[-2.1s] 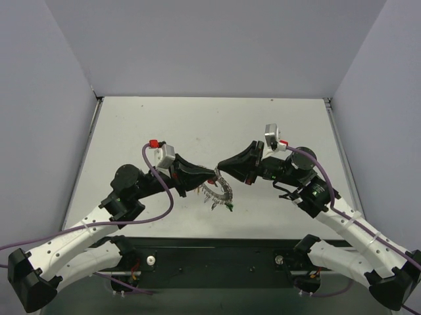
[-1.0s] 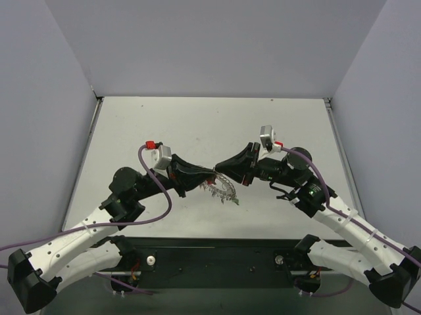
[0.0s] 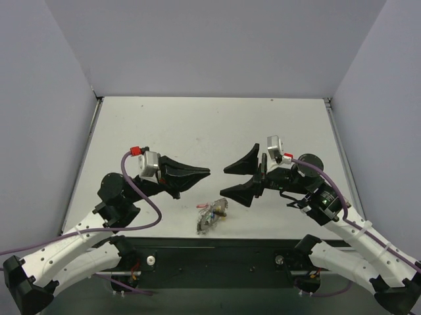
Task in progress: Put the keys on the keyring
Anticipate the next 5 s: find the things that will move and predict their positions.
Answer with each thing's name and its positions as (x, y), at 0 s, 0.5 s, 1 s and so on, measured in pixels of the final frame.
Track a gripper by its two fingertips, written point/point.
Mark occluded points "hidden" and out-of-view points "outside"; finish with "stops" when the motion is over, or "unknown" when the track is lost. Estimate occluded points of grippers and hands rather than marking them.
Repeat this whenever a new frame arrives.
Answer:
metal disc with keyrings: (211, 215) (202, 216) (201, 217) (201, 217) (201, 217) (198, 216) (197, 211) (202, 205) (197, 183) (204, 190) (210, 198)
green-tagged key: (201, 226) (188, 228) (182, 240) (182, 240) (182, 240) (183, 240) (186, 236) (187, 225) (193, 199) (204, 210) (216, 221)
yellow-tagged key: (221, 214) (230, 211) (230, 212) (230, 212) (230, 212) (228, 212) (226, 211) (227, 211) (191, 168) (203, 182) (214, 197)
blue-tagged key: (213, 217) (206, 224) (205, 224) (205, 224) (204, 224) (202, 222) (200, 218) (200, 212) (191, 177) (201, 191) (211, 205)
red-tagged key: (201, 206) (197, 212) (195, 213) (195, 213) (195, 213) (191, 211) (192, 205) (201, 195) (203, 179) (206, 183) (209, 188)
black-tagged key: (214, 222) (212, 242) (211, 242) (211, 242) (211, 242) (210, 239) (208, 235) (206, 231) (189, 194) (201, 206) (213, 219)
black-headed key: (216, 209) (197, 205) (195, 207) (195, 207) (195, 207) (194, 205) (195, 199) (202, 189) (206, 180) (208, 180) (211, 179)
robot's left gripper: (210, 171)/(210, 171) (208, 170)/(208, 170) (207, 170)/(207, 170) (190, 157)/(194, 161) (165, 164)/(171, 164) (167, 163)/(172, 165) (167, 163)/(172, 166) (166, 168)/(172, 170) (173, 169)/(178, 174) (190, 169)/(192, 180) (197, 173)/(201, 183)
robot's right gripper: (220, 191)/(224, 170) (217, 189)/(222, 169) (214, 190)/(219, 172) (202, 201)/(211, 188) (188, 212)/(196, 202) (193, 203)/(196, 200) (195, 198)/(196, 197) (202, 189)/(203, 187) (206, 181)/(207, 179) (212, 189)/(213, 187) (215, 183)/(215, 181)

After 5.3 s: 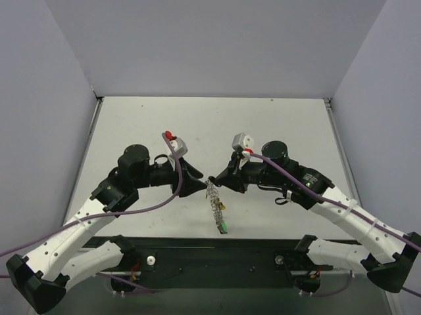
metal disc with keyrings: (214, 203) (213, 195) (212, 194) (215, 197) (217, 195) (216, 191) (214, 191) (210, 192) (209, 192) (203, 186) (208, 189)
green-tagged key: (223, 228) (212, 223) (223, 215) (233, 216) (233, 213) (230, 209) (227, 208) (223, 209) (222, 210) (207, 214) (210, 223)
yellow-tagged key: (222, 206) (215, 205) (211, 199) (204, 202) (205, 198) (203, 191) (201, 193) (196, 192) (193, 191) (201, 187) (216, 186)
blue-tagged key: (218, 213) (217, 212) (215, 204) (215, 212) (215, 206) (214, 197) (211, 197) (207, 197) (205, 199) (204, 199) (219, 201)
red-tagged key: (211, 191) (212, 189) (212, 191) (212, 194) (210, 193) (207, 191) (205, 192) (202, 192) stops
black-tagged key: (220, 227) (215, 215) (212, 206) (217, 214) (222, 209) (221, 201) (220, 202) (216, 204) (209, 202) (205, 206) (216, 210)
black-headed key: (212, 179) (214, 179) (214, 180) (214, 180) (214, 180) (214, 180) (214, 180) (214, 181) (214, 183) (212, 189) (212, 195)
robot's left gripper: (203, 175)/(207, 185) (207, 176)/(211, 185) (203, 177)/(207, 192) (205, 177)/(208, 190) (211, 181)/(211, 183) (210, 180)/(210, 180) (206, 178)/(206, 178) (203, 178)/(203, 178) (202, 177)/(202, 177) (207, 171)/(207, 171) (209, 170)/(209, 170)
robot's right gripper: (215, 180)/(216, 178) (215, 180)/(216, 177) (216, 181)/(217, 178) (217, 181)/(218, 179) (217, 181)/(218, 179) (217, 181)/(218, 178) (219, 178)/(220, 175) (218, 180)/(219, 177) (217, 183)/(217, 181) (215, 188)/(215, 185) (218, 194)/(224, 174)

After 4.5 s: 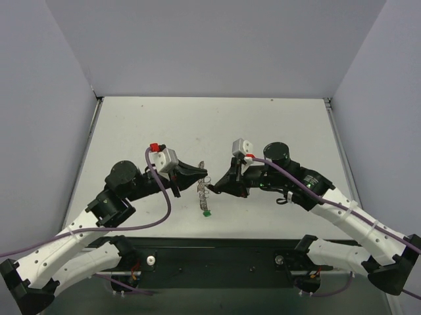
metal disc with keyrings: (203, 186) (208, 189) (206, 186) (206, 187) (206, 188) (205, 189) (204, 190) (205, 190) (208, 204) (207, 204) (205, 198)
green-tagged key: (207, 213) (210, 223) (201, 217) (199, 217) (197, 216) (197, 214) (197, 212) (197, 217) (213, 228) (214, 225) (211, 218)
yellow-tagged key: (201, 187) (216, 186) (213, 185) (215, 184) (216, 184) hidden hidden hidden (203, 196) (201, 196) (200, 192)
blue-tagged key: (203, 199) (219, 201) (208, 199) (208, 199) (207, 199) (207, 199) (207, 199) (210, 200) (210, 213) (207, 213) (205, 207)
red-tagged key: (201, 191) (202, 189) (203, 188) (202, 188) (202, 188) (201, 188) (200, 188) (202, 190) (203, 198) (203, 201) (201, 194)
black-tagged key: (204, 205) (216, 210) (207, 203) (205, 204) (203, 205) (203, 206) (203, 206) (206, 209) (213, 220) (213, 218) (209, 211)
robot's left gripper: (207, 171)/(207, 171) (209, 170)/(209, 170) (208, 170)/(208, 170) (208, 170)/(208, 170) (209, 171)/(209, 171) (209, 171)/(209, 171) (209, 171)/(209, 171) (207, 172)/(207, 172) (203, 162)/(209, 178) (199, 161)/(204, 175) (202, 167)/(208, 176)
robot's right gripper: (215, 188)/(215, 185) (218, 194)/(223, 175) (215, 190)/(220, 171) (208, 196)/(212, 173) (206, 203)/(207, 178) (201, 197)/(201, 190) (203, 195)/(203, 192) (205, 194)/(205, 191) (207, 196)/(207, 193) (207, 196)/(207, 193) (204, 187)/(205, 184)

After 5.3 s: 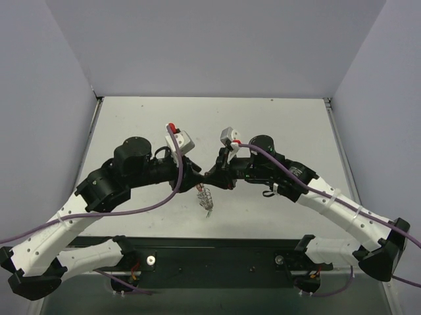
metal disc with keyrings: (203, 194) (205, 196) (204, 193) (198, 196) (193, 198) (189, 198) (191, 199) (197, 199) (202, 196) (205, 194) (206, 194)
green-tagged key: (208, 214) (212, 217) (211, 217) (207, 219) (200, 220) (190, 222) (191, 223) (192, 222) (192, 220) (193, 217) (192, 217)
yellow-tagged key: (200, 188) (202, 191) (202, 189) (193, 193) (188, 196) (187, 197) hidden (199, 194) (204, 192) (210, 190) (210, 190)
blue-tagged key: (203, 203) (205, 204) (206, 203) (193, 205) (188, 205) (188, 203) (194, 200) (204, 195) (210, 191) (215, 190) (216, 190)
red-tagged key: (200, 188) (203, 191) (201, 189) (194, 192) hidden hidden hidden hidden hidden hidden (186, 188)
black-tagged key: (207, 207) (209, 210) (209, 209) (203, 211) (201, 211) (203, 210) (204, 211) (213, 210) (216, 209) stops
black-headed key: (206, 179) (205, 179) (204, 181) (199, 187) hidden hidden hidden hidden hidden (193, 189) (193, 190)
robot's left gripper: (201, 170)/(206, 178) (202, 176)/(206, 184) (200, 182)/(204, 190) (184, 182)/(191, 189) (179, 186)/(185, 191) (178, 191)/(185, 196) (173, 189)/(182, 195) (170, 185)/(180, 191) (178, 187)/(186, 191) (178, 183)/(185, 186) (185, 178)/(191, 181)
robot's right gripper: (202, 181)/(203, 178) (202, 180)/(204, 178) (201, 182)/(203, 180) (197, 186)/(198, 184) (189, 193)/(190, 192) (183, 196)/(184, 195) (182, 196)/(183, 195) (182, 196)/(183, 195) (186, 192)/(187, 192) (190, 189)/(191, 189) (191, 190)/(192, 189)

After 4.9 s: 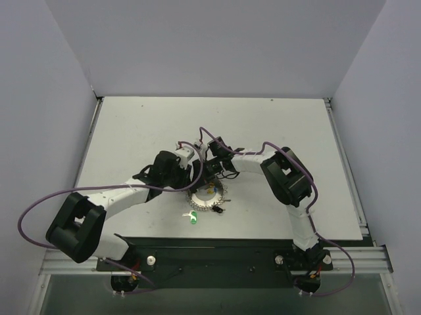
metal disc with keyrings: (206, 194) (206, 194) (206, 194) (206, 194) (207, 194) (208, 193) (206, 192) (194, 187) (197, 189) stops
green-tagged key: (192, 217) (192, 217) (192, 217) (192, 217) (192, 216) (193, 215) (193, 213) (198, 206) (211, 202) (200, 213) (198, 214)
yellow-tagged key: (210, 190) (210, 190) (210, 190) (210, 190) (211, 190) (213, 189) (212, 187) (204, 187) (191, 189) (194, 190) hidden
blue-tagged key: (216, 190) (216, 190) (216, 190) (216, 190) (216, 190) (218, 189) (216, 191) (202, 196) (191, 202) stops
black-tagged key: (218, 209) (218, 209) (218, 209) (218, 209) (219, 209) (216, 210) (215, 209) (210, 207) (204, 201) (207, 210) (207, 210)
black-headed key: (193, 190) (193, 190) (193, 190) (193, 190) (194, 189) (195, 187) (195, 185) (196, 180) (199, 178) (198, 182) hidden
robot's left gripper: (184, 179)/(190, 182) (183, 175)/(189, 178) (183, 177)/(188, 180) (184, 182)/(190, 185) (186, 182)/(191, 184) (192, 182)/(192, 182) (189, 176)/(189, 176) (189, 172)/(189, 172) (189, 172)/(189, 172) (183, 170)/(195, 180) (182, 169)/(194, 177)
robot's right gripper: (191, 190)/(192, 189) (192, 189)/(193, 189) (192, 189)/(193, 189) (192, 189)/(193, 189) (192, 189)/(193, 188) (193, 188)/(194, 187) (193, 185)/(194, 185) (194, 181)/(195, 181) (195, 183)/(196, 182) (195, 186)/(195, 185) (195, 187)/(196, 186)

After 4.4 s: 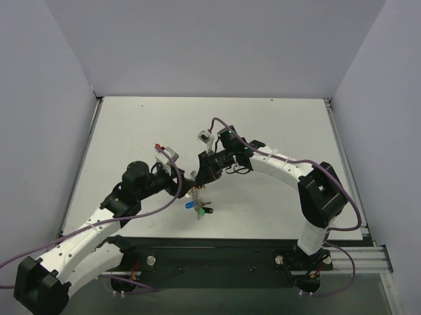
green-tagged key: (201, 213) (198, 214) (196, 214) (193, 214) (193, 214) (193, 214) (195, 214) (193, 214) stops
blue-tagged key: (191, 205) (190, 205) (189, 204) (188, 204) (188, 204) (188, 204) (198, 200) (195, 197) (192, 193) (193, 196) (195, 196)
black-tagged key: (207, 210) (207, 210) (206, 210) (206, 210) (206, 210) (206, 210) (210, 211) (208, 208) (203, 202) (197, 198) (196, 202)
robot's left gripper: (184, 172)/(195, 181) (182, 168)/(194, 177) (183, 169)/(192, 177) (187, 178)/(194, 186) (185, 178)/(191, 184) (187, 179)/(192, 184) (189, 180)/(190, 180) (189, 179)/(189, 179) (186, 177)/(186, 177) stops

